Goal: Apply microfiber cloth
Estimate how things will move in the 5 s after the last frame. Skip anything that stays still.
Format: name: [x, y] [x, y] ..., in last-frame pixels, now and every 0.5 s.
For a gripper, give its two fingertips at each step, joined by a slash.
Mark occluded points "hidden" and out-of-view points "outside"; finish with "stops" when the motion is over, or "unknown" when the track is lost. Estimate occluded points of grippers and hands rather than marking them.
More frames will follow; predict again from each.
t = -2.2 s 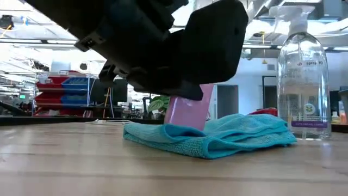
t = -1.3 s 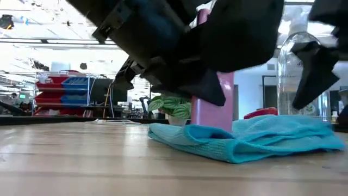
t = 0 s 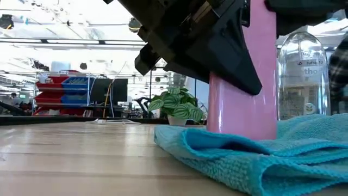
pink smartphone: [244, 60] [246, 46] [249, 33] [246, 26] [218, 50] [191, 73] [179, 92] [191, 104] [206, 106] [221, 94] [226, 84]
teal microfiber cloth: [277, 154] [266, 156] [254, 159] [244, 159] [242, 154] [240, 148] [245, 139] [258, 125] [270, 114] [276, 122] [284, 118]
left gripper: [258, 93]/[241, 90] [256, 69]/[240, 69] [253, 46]/[239, 47] [246, 31]/[233, 34] [222, 53]/[211, 53] [197, 75]/[188, 72] [190, 93]/[181, 89] [210, 106]/[197, 101] [228, 107]/[212, 104] [235, 93]/[221, 93] [238, 80]/[224, 81]
right gripper: [267, 5]/[276, 36] outside outside outside outside outside [275, 83]/[262, 76] [277, 46]/[266, 40] [269, 49]/[260, 44] [273, 82]/[265, 75] [272, 79]/[264, 71]

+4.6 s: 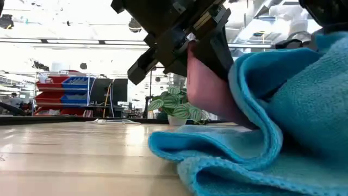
pink smartphone: [224, 91] [227, 82] [227, 73] [221, 69] [210, 73] [198, 76] [201, 75] [204, 74] [207, 78] [244, 38] [270, 9]
teal microfiber cloth: [277, 125] [286, 117] [296, 106] [310, 99] [322, 119] [334, 139] [334, 143] [334, 143] [332, 144] [325, 78] [322, 34]
left gripper: [236, 90]/[222, 90] [239, 78]/[225, 79] [240, 69]/[225, 71] [235, 66]/[219, 68] [221, 70]/[208, 71] [207, 73]/[196, 73] [210, 74]/[198, 73] [213, 72]/[202, 72] [215, 76]/[204, 75] [249, 32]/[239, 36] [271, 2]/[262, 7]
right gripper: [275, 90]/[266, 82] [271, 76]/[263, 69] [274, 57]/[266, 51] [283, 35]/[275, 30] outside outside outside outside [347, 122]/[347, 117] outside outside

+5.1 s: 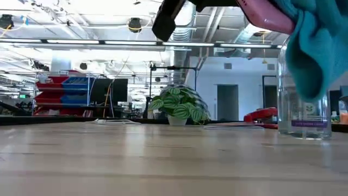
pink smartphone: [272, 7] [278, 2] hidden hidden hidden hidden hidden hidden hidden [256, 0] hidden
teal microfiber cloth: [322, 33] [327, 27] [337, 20] [340, 19] [326, 27] [314, 34] [304, 42] [276, 65] [254, 108] [256, 122] [256, 122]
right gripper: outside outside outside outside outside outside [296, 8]/[285, 5] [275, 30]/[255, 25] [278, 54]/[306, 52] [295, 48]/[338, 45] outside

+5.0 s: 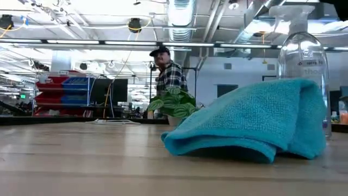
pink smartphone: hidden hidden hidden [242, 24] [238, 56] [251, 66] [248, 63] [235, 58] [219, 65] [245, 51] [272, 36]
teal microfiber cloth: [256, 122] [256, 122] [256, 122] [256, 122] [254, 123] [275, 132] [271, 130] [266, 127] [266, 127] [281, 93] [296, 60]
left gripper: outside outside outside outside [245, 0]/[239, 5] [270, 40]/[257, 40] [267, 36]/[256, 36] [252, 29]/[241, 30] [229, 39]/[217, 39] [247, 27]/[237, 30] [265, 16]/[256, 21]
right gripper: outside outside outside [277, 3]/[275, 0] [266, 39]/[262, 32] [283, 42]/[277, 35] [289, 40]/[293, 33] [304, 50]/[316, 44] [326, 101]/[318, 90] [319, 64]/[311, 56] [313, 28]/[305, 22]

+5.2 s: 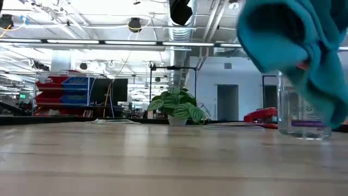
pink smartphone: [283, 30] hidden hidden [298, 10] [308, 8] [308, 8] [270, 19] [264, 17] [258, 15] [266, 10] [282, 7]
teal microfiber cloth: [302, 46] [307, 19] [310, 18] [313, 15] [313, 7] [314, 15] [324, 93] [315, 103] [307, 113] [302, 120] [302, 120]

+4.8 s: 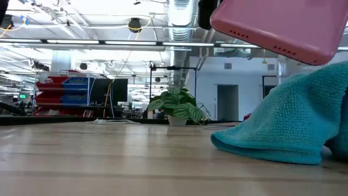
pink smartphone: [283, 5] [280, 8] [244, 17] [263, 35] [255, 54] [257, 55] [260, 53] [267, 40] [269, 44] [251, 94] [244, 113]
left gripper: outside outside [250, 3]/[263, 28] outside [263, 15]/[254, 25] [271, 23]/[261, 29] [279, 27]/[267, 30] [284, 13]/[272, 18] [288, 14]/[275, 20] [283, 66]/[271, 71] [278, 96]/[271, 102]
right gripper: outside outside [290, 10]/[284, 4] [281, 27]/[277, 22] [276, 39]/[273, 32] [280, 43]/[277, 36] [290, 47]/[287, 41] [322, 51]/[321, 48] [347, 59]/[347, 60] [341, 73]/[345, 76] [322, 70]/[336, 74]

